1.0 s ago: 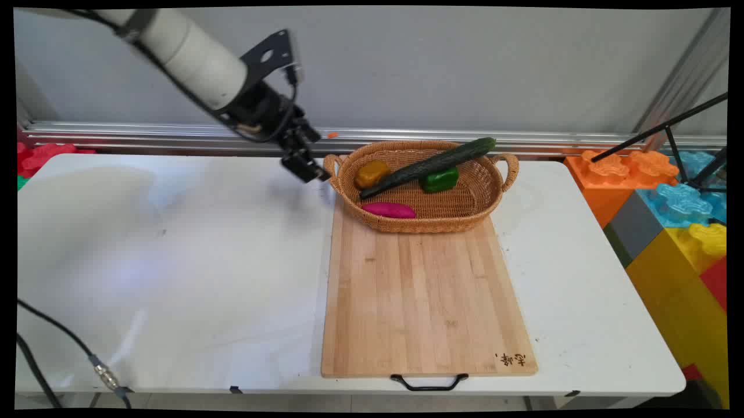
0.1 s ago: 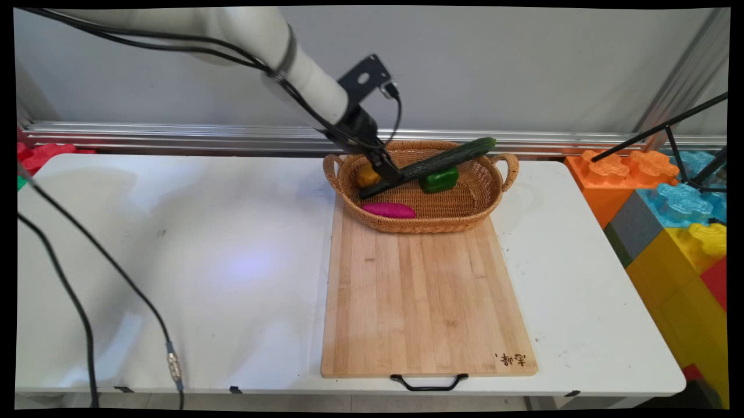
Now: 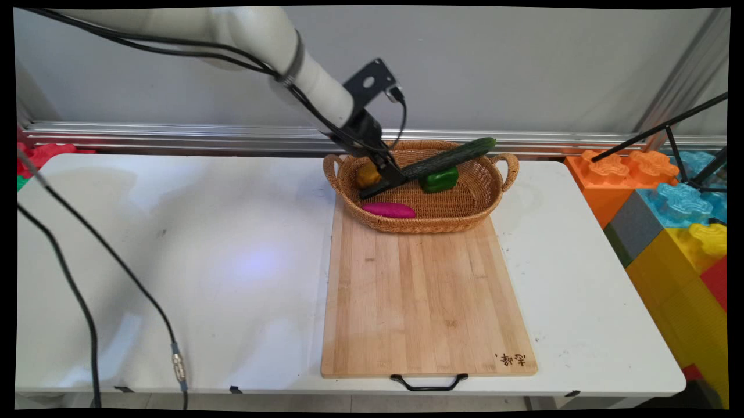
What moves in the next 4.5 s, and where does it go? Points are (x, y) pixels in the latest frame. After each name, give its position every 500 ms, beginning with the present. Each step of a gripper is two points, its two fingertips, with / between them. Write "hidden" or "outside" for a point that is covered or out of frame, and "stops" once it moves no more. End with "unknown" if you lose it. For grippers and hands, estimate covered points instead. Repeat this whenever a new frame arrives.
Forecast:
long green cucumber: (431, 165) (431, 165) (431, 164) (430, 157) (435, 141) (446, 161) (446, 218) (436, 249) (432, 261) (430, 266)
black robot gripper: (396, 186)/(403, 175) (414, 191)/(419, 171) (415, 190)/(416, 167) (412, 178)/(412, 160) (418, 164)/(416, 147) (421, 186)/(421, 167) (412, 240)/(414, 220) (404, 269)/(405, 249) (400, 282)/(402, 257) (399, 293)/(402, 257)

